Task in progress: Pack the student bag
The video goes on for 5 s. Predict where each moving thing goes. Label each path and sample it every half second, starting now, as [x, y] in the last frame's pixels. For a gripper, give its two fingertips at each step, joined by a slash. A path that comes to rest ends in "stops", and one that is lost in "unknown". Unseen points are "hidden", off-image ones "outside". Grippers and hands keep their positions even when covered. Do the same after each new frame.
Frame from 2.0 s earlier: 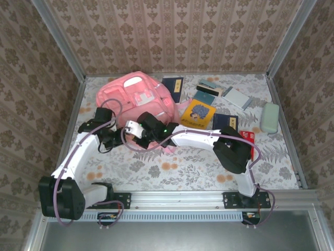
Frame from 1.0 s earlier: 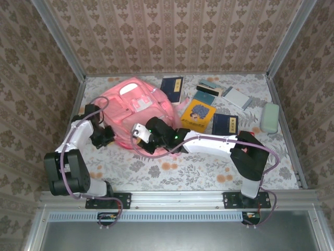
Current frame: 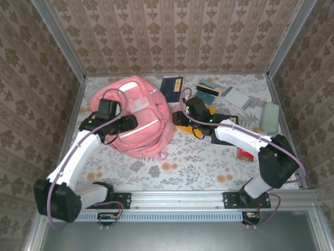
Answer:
yellow book: [196, 119] [195, 120] [196, 122] [198, 125] [200, 128] [200, 129] [200, 128] [200, 128] [198, 127] [196, 126] [193, 115]
robot's left gripper: [120, 127]/[134, 123] [144, 118]/[159, 116] [145, 122]/[160, 119] [152, 123]/[167, 121] [177, 125]/[190, 122] [183, 133]/[194, 130] [186, 133]/[195, 130] [186, 132]/[195, 129] [186, 132]/[195, 130] [188, 131]/[193, 129] [190, 121]/[192, 121]
robot's right gripper: [175, 117]/[185, 116] [187, 111]/[190, 111] [181, 114]/[184, 114] [183, 128]/[187, 128] [201, 126]/[208, 128] [209, 133]/[215, 134] [209, 133]/[214, 134] [208, 131]/[214, 133] [209, 132]/[213, 133] [203, 132]/[207, 133] [197, 122]/[207, 126]

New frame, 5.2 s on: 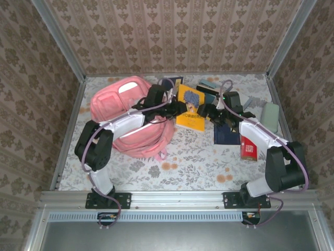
yellow book: [190, 108] [192, 99] [193, 99] [189, 97] [188, 97] [188, 101] [192, 107] [193, 108] [193, 111] [193, 111] [187, 110]
robot's left gripper: [188, 112]/[189, 111] [188, 103]/[189, 102] [188, 103]/[189, 102] [186, 101]/[186, 100] [185, 101]/[186, 100] [179, 108]/[183, 105] [152, 124]/[158, 123] [150, 134]/[157, 138] [146, 131]/[154, 136] [150, 129]/[150, 129] [152, 108]/[152, 108]
robot's right gripper: [197, 112]/[206, 118] [194, 98]/[197, 105] [193, 95]/[194, 101] [192, 97]/[193, 104] [192, 99]/[193, 103] [193, 103]/[193, 104] [196, 108]/[196, 110] [197, 111]/[198, 112] [197, 113]/[198, 114] [197, 113]/[198, 114] [192, 111]/[193, 112]

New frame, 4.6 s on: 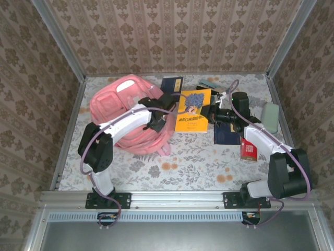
pink backpack: [132, 113] [134, 111] [133, 116] [144, 120] [147, 119] [145, 118] [142, 118] [147, 117] [161, 118] [175, 118] [151, 118]
yellow book: [193, 111] [186, 109] [183, 121] [170, 117] hidden hidden hidden hidden hidden [169, 111] hidden
robot's left gripper: [151, 124]/[151, 124] [151, 109]/[151, 109] [145, 104]/[145, 104] [151, 103]/[151, 103] [154, 98]/[154, 98] [157, 96]/[157, 96] [154, 95]/[154, 95] [145, 98]/[145, 98] [150, 98]/[150, 98] [153, 100]/[153, 100] [154, 102]/[154, 102]
robot's right gripper: [197, 113]/[198, 114] [189, 111]/[190, 113] [186, 122]/[187, 123] [173, 118]/[174, 119] [153, 111]/[154, 112] [145, 110]/[146, 112] [144, 109]/[150, 117] [159, 117]/[167, 124] [195, 116]/[205, 123] [194, 120]/[203, 125] [177, 111]/[186, 116]

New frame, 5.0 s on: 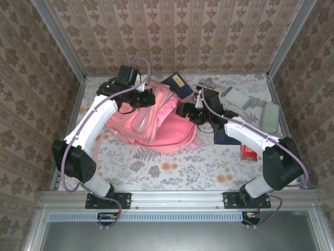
pink backpack: [151, 118] [143, 117] [139, 117] [136, 117] stops
navy notebook with yellow label: [227, 129] [227, 129] [227, 129] [223, 129] [215, 129] [211, 129] [201, 129] stops
robot's left gripper: [154, 102]/[154, 102] [143, 107]/[143, 107] [139, 113]/[140, 113] [138, 108]/[149, 108] [165, 113]/[175, 112] [177, 119]/[187, 119] [182, 123]/[191, 122] [187, 125]/[195, 125] [185, 129]/[193, 128] stops
robot's right gripper: [176, 111]/[185, 116] [213, 111]/[223, 117] [230, 124]/[241, 130] [219, 130]/[229, 135] [217, 126]/[228, 131] [221, 128]/[229, 131] [207, 129]/[216, 132] [210, 139]/[212, 140] [208, 136]/[212, 137] stops

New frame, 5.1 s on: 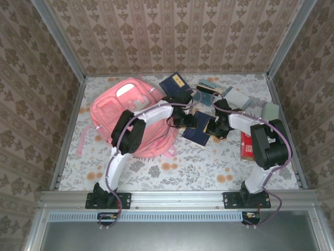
navy notebook with yellow label: [199, 129] [201, 128] [201, 126] [201, 117] [200, 107] [199, 98] [199, 98] [199, 101] [199, 105] [197, 108] [196, 109]
robot's left gripper: [186, 129]/[194, 128] [188, 128]/[194, 125] [200, 125]/[204, 123] [197, 122]/[197, 122] [196, 102]/[196, 102] [196, 100]/[196, 99] [195, 101]/[196, 101] [186, 106]/[190, 102] [155, 122]/[161, 122] [153, 139]/[159, 141] [158, 141]/[158, 141]
robot's right gripper: [208, 134]/[212, 136] [208, 134]/[212, 136] [207, 134]/[211, 136] [207, 126]/[214, 131] [205, 105]/[210, 112] [205, 97]/[207, 105] [206, 98]/[206, 100] [205, 101]/[205, 102] [206, 105]/[207, 106] [203, 108]/[203, 109] [202, 108]/[202, 109]

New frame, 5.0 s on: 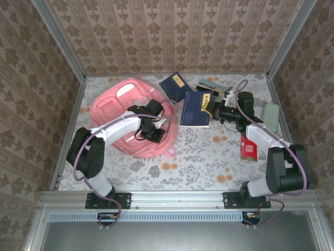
pink backpack: [135, 117] [134, 114] [140, 113] [142, 112] [143, 114] [144, 115] [144, 115] [143, 116] [142, 116] [140, 116] [137, 116]
navy notebook with yellow label: [197, 109] [186, 114] [171, 115] [148, 111] [139, 108] hidden hidden hidden hidden hidden hidden
robot's left gripper: [158, 141]/[158, 141] [153, 117]/[153, 117] [150, 102]/[150, 102] [152, 100]/[152, 100] [150, 101]/[150, 101] [152, 102]/[152, 102] [149, 102]/[149, 102] [149, 104]/[149, 104] [143, 105]/[143, 105] [131, 108]/[131, 108] [126, 107]/[126, 107]
robot's right gripper: [202, 108]/[202, 109] [193, 112]/[193, 113] [177, 117]/[178, 118] [154, 109]/[154, 110] [144, 107]/[145, 108] [138, 107]/[141, 111] [146, 108]/[150, 112] [142, 113]/[143, 114] [150, 115]/[152, 117] [166, 111]/[169, 113] [183, 100]/[186, 102]

